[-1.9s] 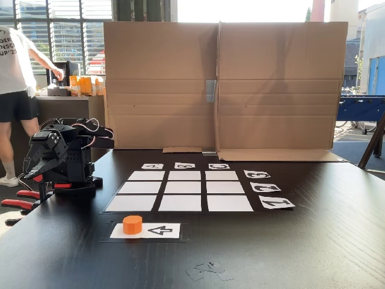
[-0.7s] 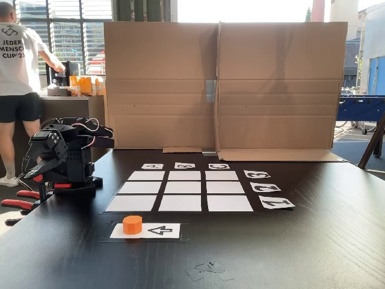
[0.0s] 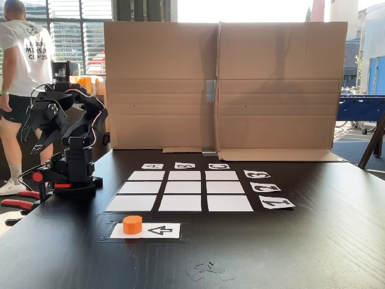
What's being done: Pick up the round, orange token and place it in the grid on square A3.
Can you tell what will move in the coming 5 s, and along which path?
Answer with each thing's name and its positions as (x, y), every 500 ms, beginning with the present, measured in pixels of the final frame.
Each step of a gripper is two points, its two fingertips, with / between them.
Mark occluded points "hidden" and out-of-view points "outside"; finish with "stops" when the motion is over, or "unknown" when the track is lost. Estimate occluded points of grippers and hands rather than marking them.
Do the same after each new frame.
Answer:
round orange token: (132, 225) (132, 225) (132, 225) (132, 225) (132, 225) (132, 225) (132, 225) (130, 223) (117, 214) (129, 167) (151, 148)
black robot gripper: (32, 154)/(23, 142) (48, 147)/(39, 129) (61, 158)/(59, 145) (77, 175)/(84, 170) (96, 191)/(110, 189) (114, 208)/(136, 209) (120, 218)/(139, 224) (121, 224)/(132, 231) (108, 216)/(119, 219) (120, 172)/(137, 168) (144, 154)/(159, 147)

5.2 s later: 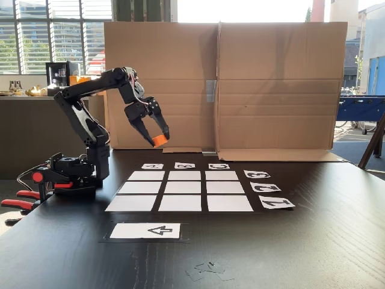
round orange token: (159, 141) (156, 140) (145, 157) (142, 165) (142, 172) stops
black robot gripper: (154, 146)/(168, 139) (154, 146)/(163, 138) (145, 161)/(149, 155) (144, 169)/(147, 164) (143, 175)/(146, 170) (142, 178)/(147, 164) (161, 161)/(172, 133) (167, 124)/(181, 83) (119, 96)/(122, 60) (52, 120)/(48, 104) (27, 164)/(26, 160)

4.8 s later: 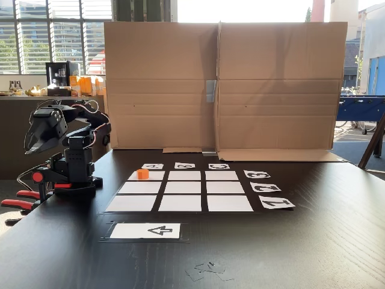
black robot gripper: (26, 154)/(26, 149) (28, 179)/(26, 175) stops

